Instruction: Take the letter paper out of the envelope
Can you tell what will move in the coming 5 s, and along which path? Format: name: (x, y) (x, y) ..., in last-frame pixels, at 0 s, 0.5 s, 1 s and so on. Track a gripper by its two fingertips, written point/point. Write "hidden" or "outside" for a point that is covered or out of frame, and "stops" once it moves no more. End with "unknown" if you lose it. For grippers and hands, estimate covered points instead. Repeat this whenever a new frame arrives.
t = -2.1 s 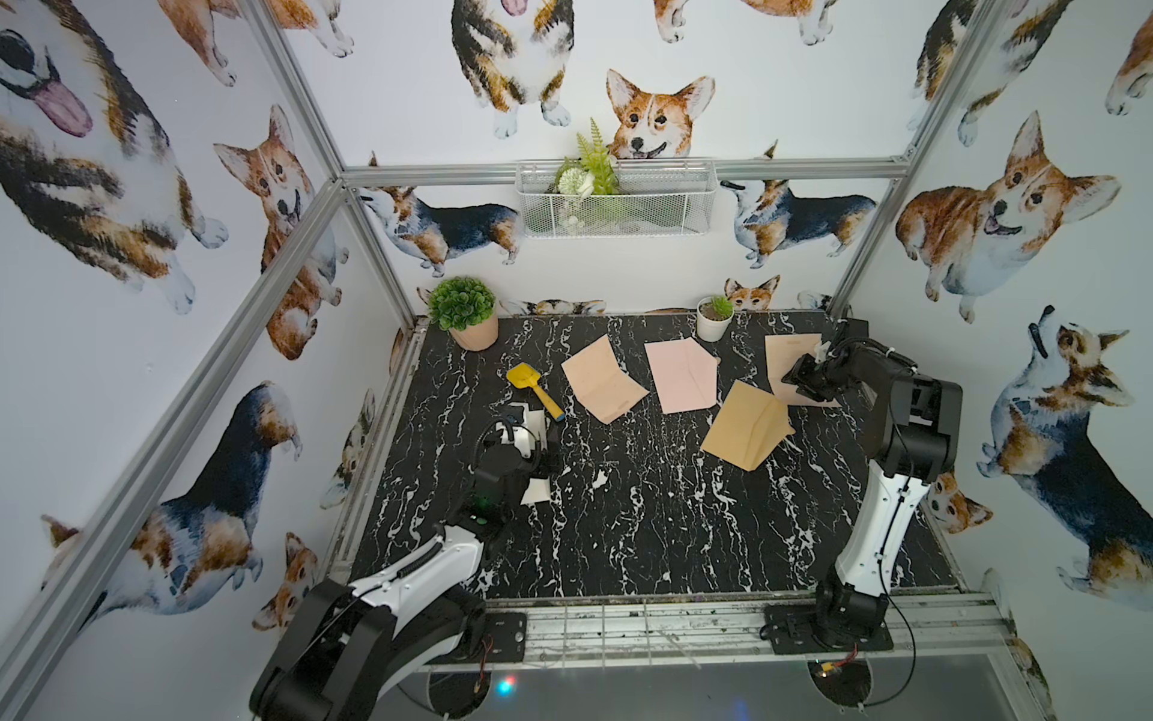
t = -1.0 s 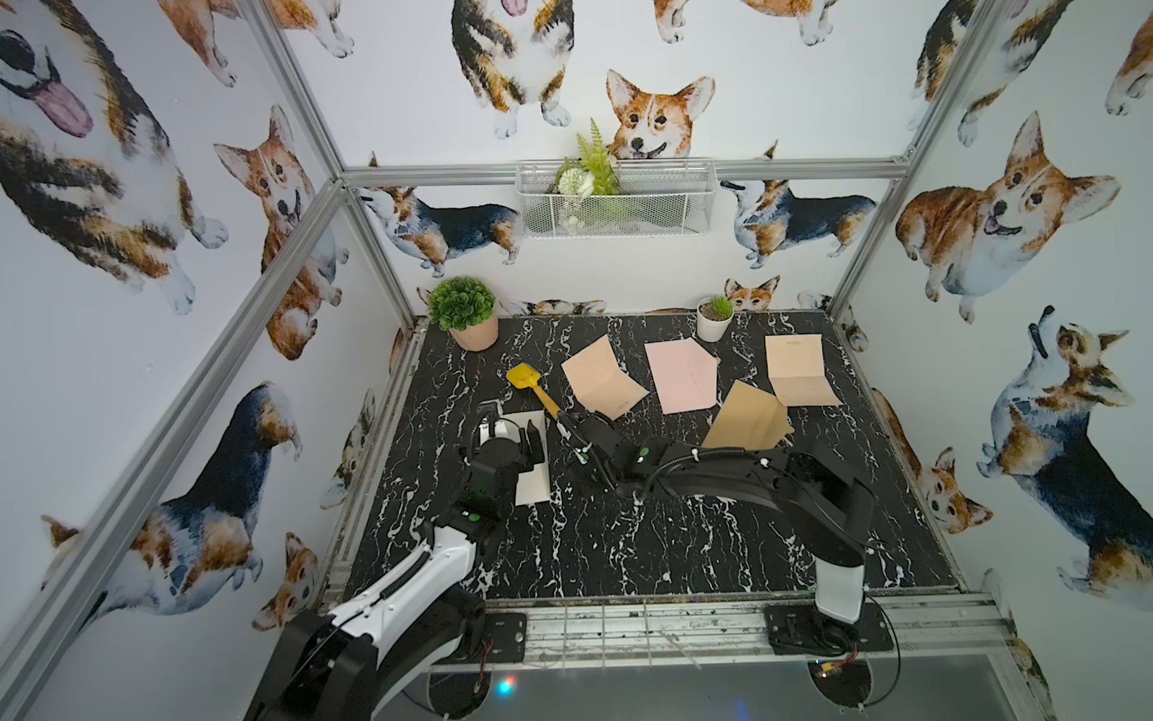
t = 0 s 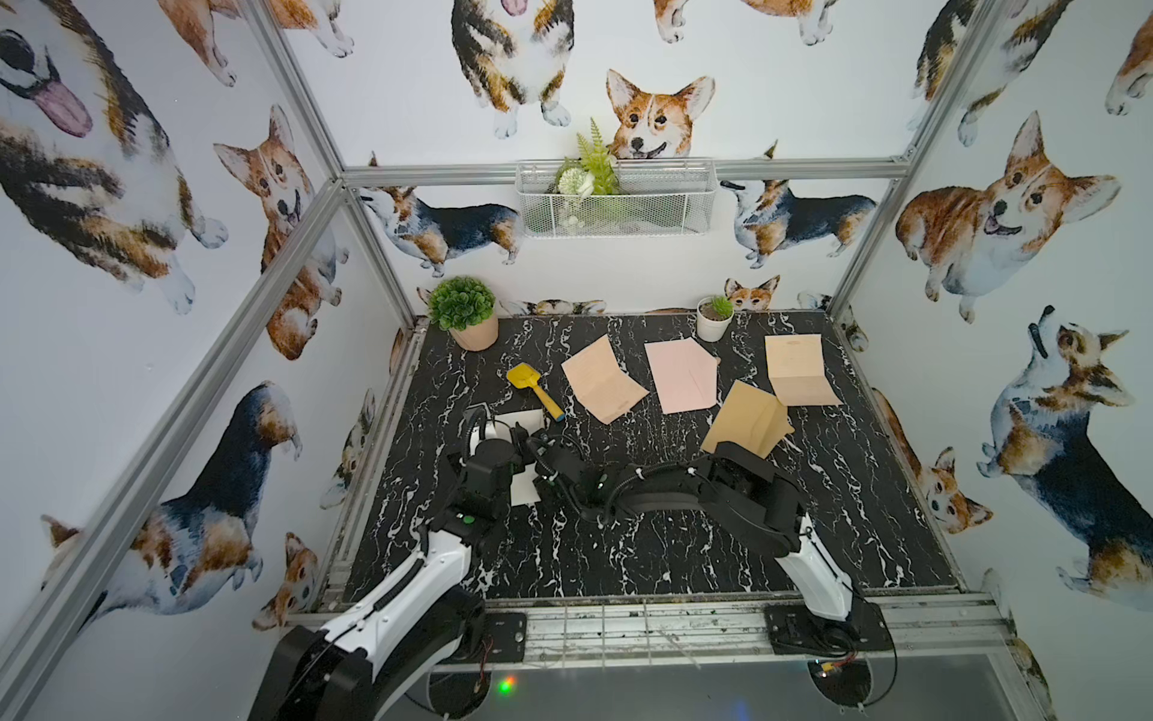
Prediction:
white envelope: (519, 458) (531, 458) (568, 433) (597, 417) (603, 415) (589, 424) stops
robot's left gripper: (470, 437)/(516, 424) (471, 436)/(517, 424) (481, 433)/(527, 425) (538, 421)/(577, 434) (554, 418)/(589, 438) (561, 419)/(593, 439) (566, 419)/(588, 434) (571, 424)/(581, 430) stops
robot's right gripper: (539, 481)/(555, 469) (568, 462)/(568, 462) (602, 440)/(602, 440) (651, 422)/(652, 422) (645, 429)/(645, 429) (633, 435)/(633, 435) (629, 436)/(629, 436) (632, 436)/(633, 436) (632, 437)/(632, 437) (639, 437)/(644, 432) (635, 434)/(643, 427)

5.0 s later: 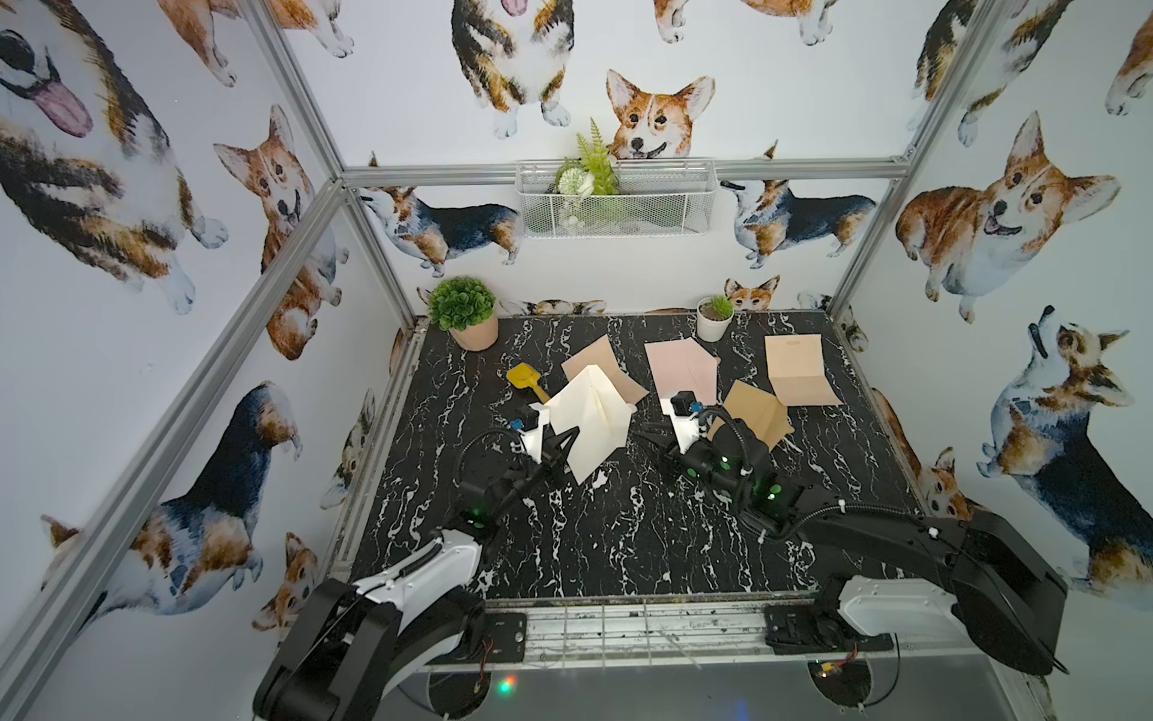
white envelope: (585, 424) (589, 426) (593, 428) (596, 430) (598, 434) (600, 435) (600, 435) stops
cream and peach letter paper: (589, 424) (592, 426) (595, 428) (597, 430) (600, 434) (603, 435) stops
robot's left gripper: (577, 428)/(577, 429) (587, 434)/(587, 434) (589, 435)/(589, 435) (589, 435)/(589, 435) (578, 425)/(593, 437) (571, 425)/(582, 432) (571, 429)/(572, 430) (570, 431)/(571, 432) (548, 424)/(553, 426) (540, 424)/(558, 429) (552, 425)/(576, 435)
robot's right gripper: (635, 434)/(644, 427) (612, 425)/(620, 417) (610, 425)/(617, 418) (607, 433)/(613, 425) (609, 434)/(610, 434) (612, 433)/(612, 433) (613, 431)/(614, 431) stops

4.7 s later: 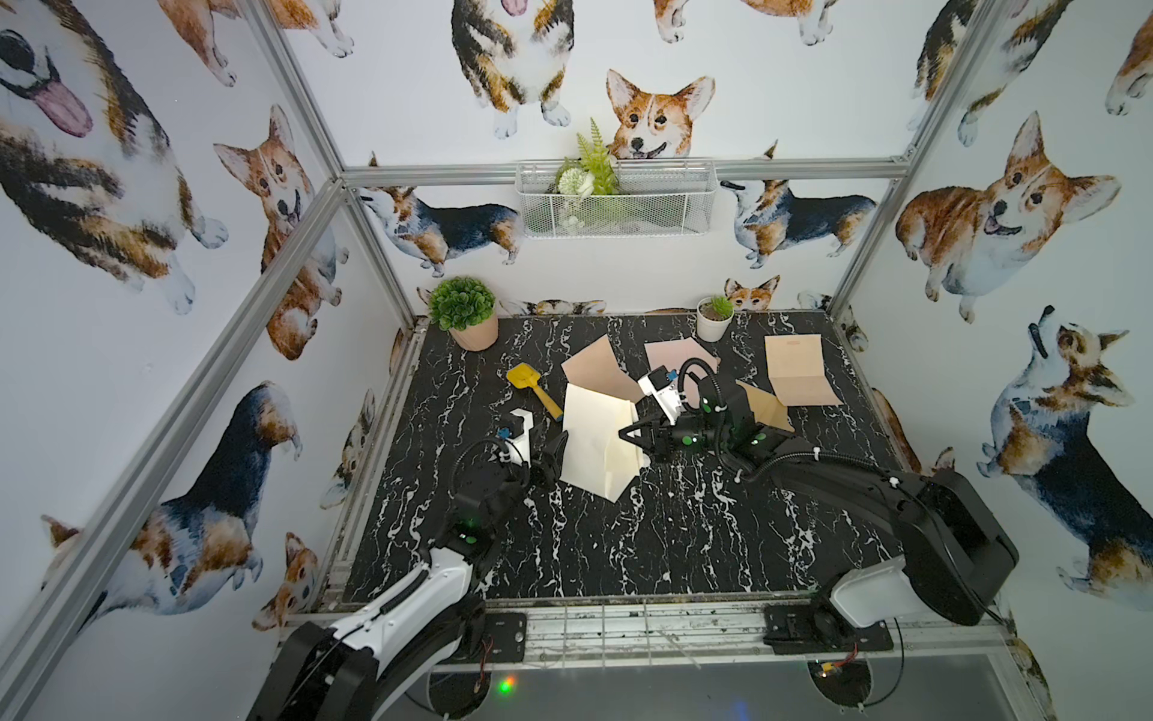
white envelope: (603, 443) (599, 445) (602, 445) (599, 439) (581, 425) (540, 422) (499, 434) (488, 452) (501, 459) stops
cream and peach letter paper: (607, 443) (604, 443) (605, 443) (605, 440) (608, 440) (611, 441) (615, 444) (616, 452) (618, 457) stops
robot's left gripper: (542, 425)/(565, 432) (556, 424)/(580, 436) (562, 427)/(577, 435) (569, 430)/(569, 430) (559, 427)/(559, 427) (522, 427)/(522, 427) (485, 445)/(485, 445) (450, 468)/(469, 454) (465, 459)/(485, 449) (542, 434)/(555, 433) (583, 435)/(596, 438)
robot's right gripper: (622, 434)/(622, 434) (618, 438)/(618, 438) (617, 437)/(617, 437) (617, 436)/(617, 436) (618, 437)/(618, 437) (627, 435)/(627, 435) (626, 436)/(626, 436) (629, 451)/(629, 451) (636, 451)/(638, 451) (640, 460)/(652, 461) (643, 466)/(657, 467)

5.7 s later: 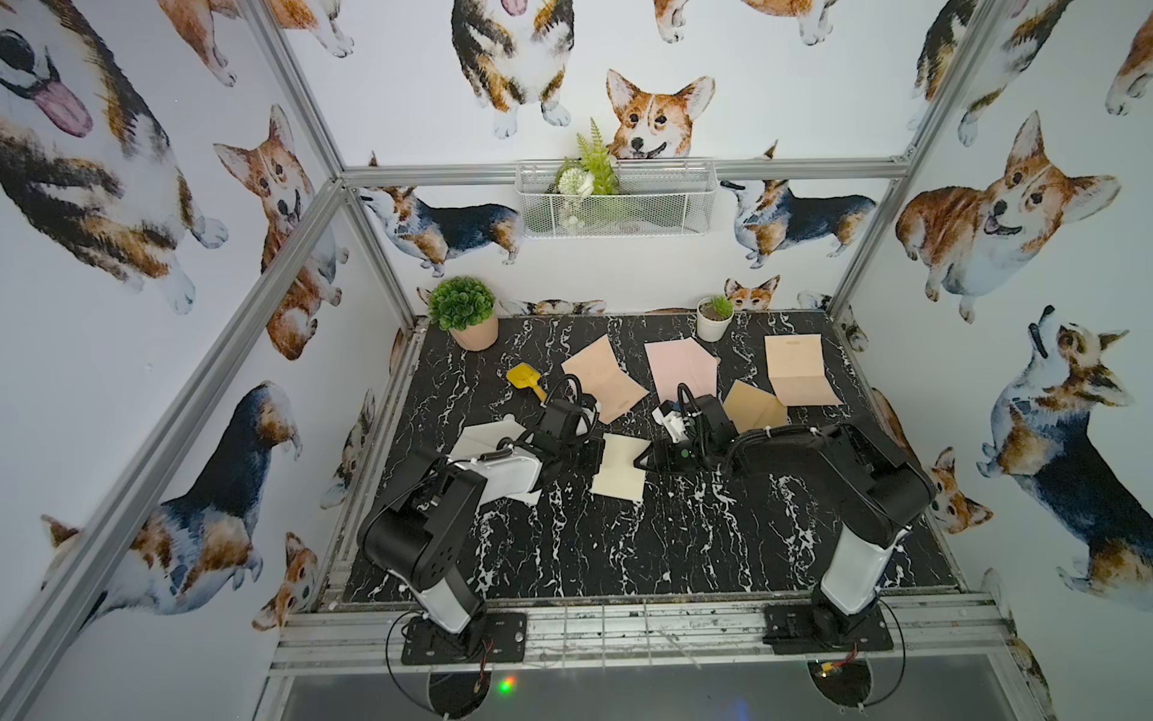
cream and peach letter paper: (622, 467) (618, 467) (616, 466) (616, 465) (613, 466) (612, 467) (611, 466) (612, 463) (613, 455) (635, 456) (653, 463)
robot's left gripper: (603, 449)/(603, 449) (604, 455)/(604, 455) (604, 455)/(604, 455) (604, 455)/(604, 455) (603, 454)/(603, 454) (601, 453)/(601, 453) (600, 453)/(601, 453) (599, 454)/(599, 454) (595, 449)/(595, 449) (569, 437)/(569, 437) (599, 441)/(599, 441)
robot's right gripper: (637, 465)/(649, 466) (632, 462)/(643, 464) (630, 460)/(641, 462) (624, 453)/(634, 456) (611, 458)/(621, 460) (612, 458)/(621, 461) (611, 453)/(619, 457) (609, 449)/(615, 453) (608, 444)/(608, 444) (650, 465)/(650, 465) (651, 489)/(651, 489)

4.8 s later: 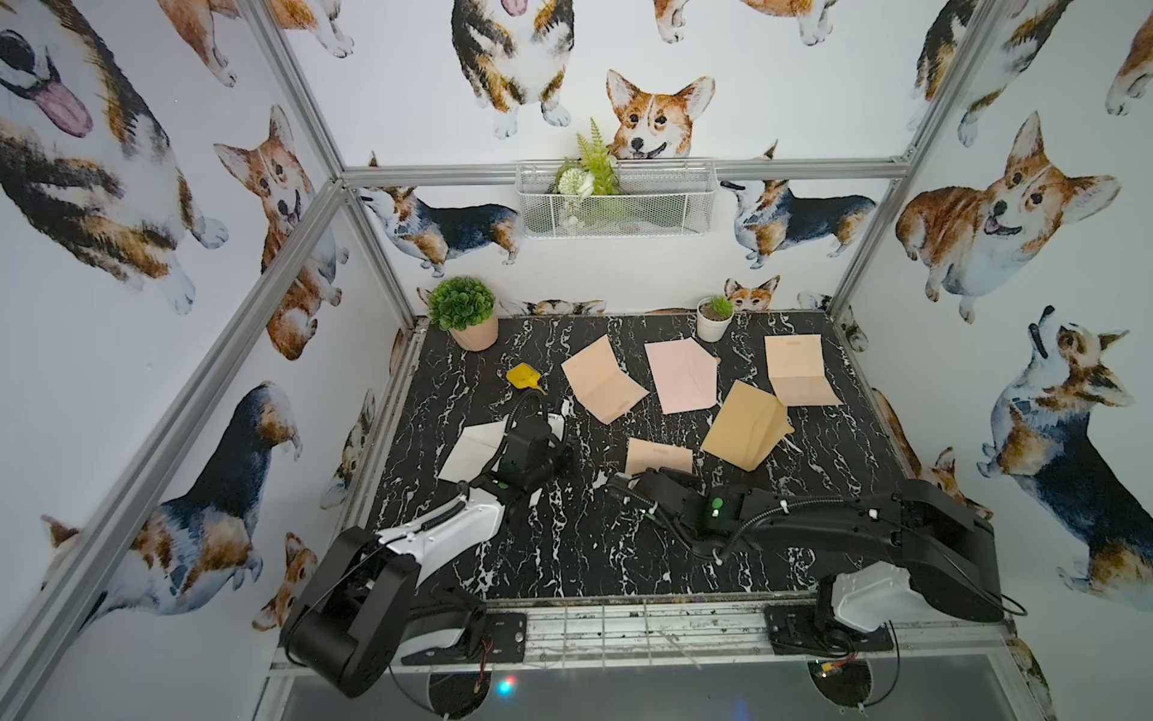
cream and peach letter paper: (658, 465) (638, 470) (614, 482) (625, 472) (637, 463) (639, 460) (640, 467) stops
robot's left gripper: (576, 438)/(576, 438) (621, 444)/(621, 444) (634, 447)/(634, 447) (641, 456)/(641, 456) (650, 466)/(650, 466) (646, 469)/(646, 469) (650, 476)/(650, 476) (649, 476)/(649, 476) (647, 476)/(647, 476) (656, 482)/(656, 482) (643, 476)/(643, 476)
robot's right gripper: (660, 482)/(661, 482) (626, 498)/(626, 497) (610, 494)/(610, 494) (630, 496)/(630, 496) (638, 490)/(638, 490) (637, 495)/(640, 484) (648, 489)/(654, 477) (669, 466)/(670, 466) (658, 476)/(658, 475) (651, 458)/(651, 458) (641, 453)/(641, 453)

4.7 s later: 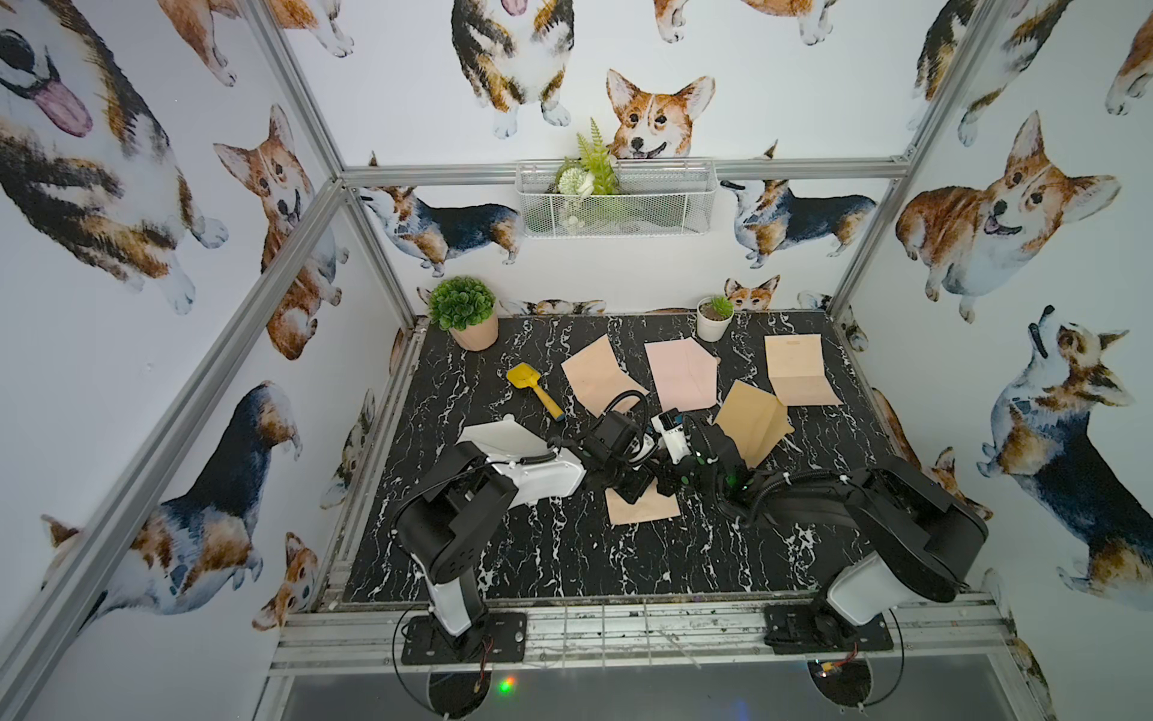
cream and peach letter paper: (640, 478) (640, 473) (638, 467) (635, 462) (632, 465) (631, 468) (626, 463) (616, 453) (620, 456) stops
robot's left gripper: (651, 481)/(651, 481) (636, 470)/(636, 470) (634, 465)/(634, 465) (633, 465)/(633, 465) (631, 461)/(631, 461) (631, 459)/(631, 459) (627, 457)/(627, 457) (616, 447)/(616, 447) (617, 452)/(617, 452) stops
robot's right gripper: (644, 458)/(645, 458) (641, 454)/(641, 454) (643, 449)/(643, 449) (636, 459)/(636, 459) (632, 483)/(632, 483) (624, 491)/(624, 491) (620, 496)/(620, 496) (618, 492)/(618, 492) (616, 501)/(616, 501) (625, 507)/(625, 507) (653, 465)/(653, 465)

